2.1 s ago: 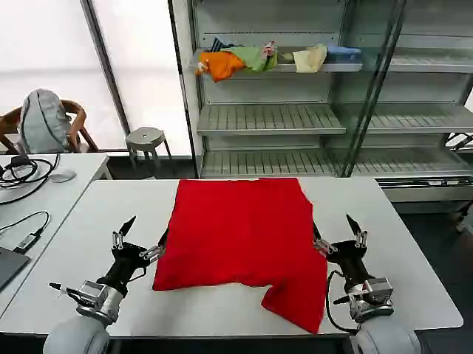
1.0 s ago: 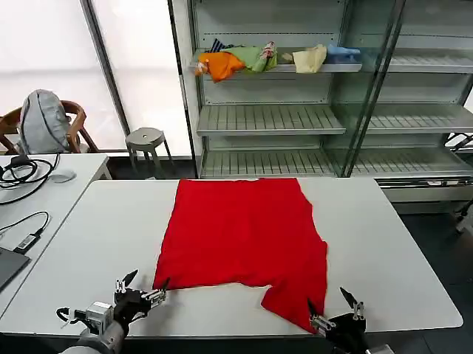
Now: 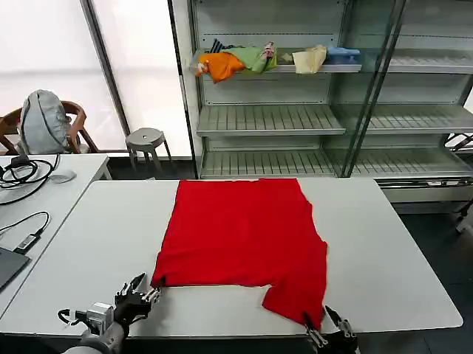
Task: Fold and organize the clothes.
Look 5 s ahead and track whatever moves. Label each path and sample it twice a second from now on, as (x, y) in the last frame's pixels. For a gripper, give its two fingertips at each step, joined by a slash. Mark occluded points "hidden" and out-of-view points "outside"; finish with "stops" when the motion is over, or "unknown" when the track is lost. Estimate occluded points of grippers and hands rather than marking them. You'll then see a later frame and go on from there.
red T-shirt: (245, 238) (245, 237) (244, 235) (242, 230) (237, 220) (236, 216) stops
robot's left gripper: (154, 281)/(155, 281) (158, 280)/(158, 280) (158, 261)/(158, 261) (161, 242)/(162, 242) (160, 229)/(160, 229) (165, 223)/(166, 223) (163, 220)/(164, 220) (152, 215)/(172, 215) (146, 219)/(167, 220) (162, 234)/(163, 234) (161, 238)/(162, 239)
robot's right gripper: (309, 313)/(309, 313) (305, 298)/(305, 298) (306, 268)/(306, 268) (302, 239)/(302, 239) (300, 223)/(300, 223) (300, 216)/(300, 216) (300, 212)/(300, 212) (290, 208)/(313, 206) (299, 216)/(323, 214) (306, 240)/(306, 240) (306, 245)/(306, 245)

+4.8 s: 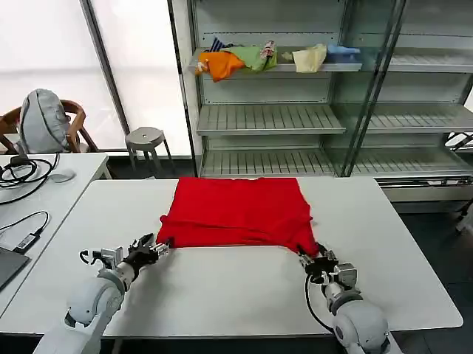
red T-shirt: (237, 214) (237, 215) (238, 222) (239, 238) (239, 249) (236, 254) (234, 259) stops
robot's left gripper: (162, 238)/(163, 238) (160, 240)/(161, 240) (158, 244)/(159, 244) (158, 268)/(158, 268) (148, 289)/(148, 289) (129, 291)/(155, 299) (132, 264)/(160, 273) (138, 235)/(163, 243) (146, 217)/(169, 222) (148, 209)/(170, 215) (153, 208)/(174, 212)
robot's right gripper: (303, 245)/(303, 245) (310, 246)/(310, 246) (312, 252)/(312, 252) (316, 276)/(316, 276) (313, 294)/(313, 294) (299, 303)/(326, 293) (306, 271)/(335, 263) (294, 226)/(319, 223) (276, 196)/(299, 193) (272, 190)/(294, 188) (272, 188)/(293, 187)

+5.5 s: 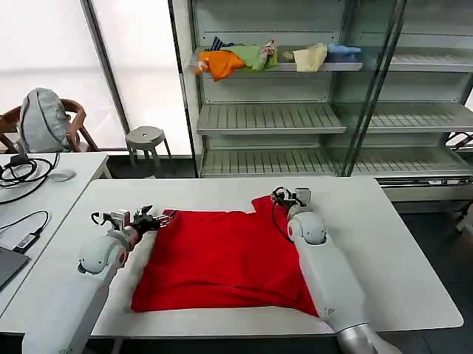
red T-shirt: (234, 260) (234, 260) (233, 258) (233, 258) (231, 265) (229, 271) stops
robot's left gripper: (155, 207)/(175, 211) (164, 212)/(165, 212) (166, 213)/(167, 214) (165, 210)/(166, 210) (162, 221)/(162, 221) (158, 234)/(159, 234) (154, 245)/(155, 245) (154, 249)/(155, 249) (154, 253)/(154, 253) (143, 255)/(166, 260) (140, 252)/(165, 256)
robot's right gripper: (276, 191)/(296, 190) (281, 194)/(281, 194) (279, 194)/(279, 194) (282, 191)/(282, 191) (288, 206)/(288, 206) (290, 222)/(290, 222) (296, 227)/(296, 227) (299, 230)/(299, 230) (302, 232)/(302, 232) (288, 240)/(313, 235) (298, 242)/(324, 237)

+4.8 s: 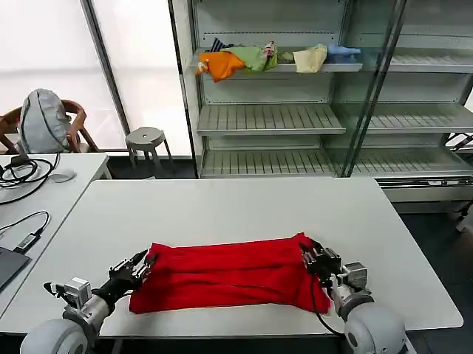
red T-shirt: (230, 274) (230, 274) (231, 274) (227, 274) (194, 272) (140, 271) (162, 271) (173, 271) stops
robot's left gripper: (140, 252)/(164, 257) (136, 260)/(162, 260) (149, 273)/(149, 273) (151, 275)/(151, 275) (118, 271)/(119, 271) (56, 249)/(56, 249) (139, 246)/(139, 246) (169, 241)/(196, 251) (168, 218)/(197, 227) (118, 233)/(147, 237) (123, 257)/(149, 258)
robot's right gripper: (293, 243)/(318, 237) (302, 244)/(329, 239) (304, 246)/(331, 240) (301, 246)/(328, 241) (304, 245)/(331, 240) (304, 246)/(331, 241) (312, 248)/(340, 243) (315, 247)/(343, 243) (314, 248)/(341, 243) (309, 248)/(336, 243) (305, 249)/(332, 244)

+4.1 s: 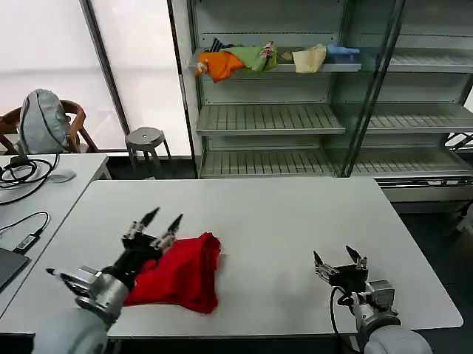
red T-shirt: (173, 273) (173, 273) (173, 273) (172, 272) (168, 268) (99, 259) (91, 255) (138, 260) (175, 261) (200, 261) (220, 260)
robot's left gripper: (154, 211)/(182, 219) (118, 240)/(146, 243) (125, 260)/(151, 261) (140, 269)/(141, 269) (142, 268)/(143, 268) (73, 242)/(73, 242) (77, 233)/(78, 233) (174, 249)/(175, 249) (212, 244)/(213, 244) (218, 227)/(244, 227) (173, 202)/(198, 200)
robot's right gripper: (312, 248)/(340, 243) (308, 248)/(335, 243) (304, 250)/(331, 244) (300, 251)/(327, 245) (299, 251)/(327, 245) (296, 249)/(323, 242) (301, 250)/(329, 244) (312, 247)/(340, 242) (311, 231)/(339, 225) (310, 224)/(338, 217) (301, 219)/(328, 212)

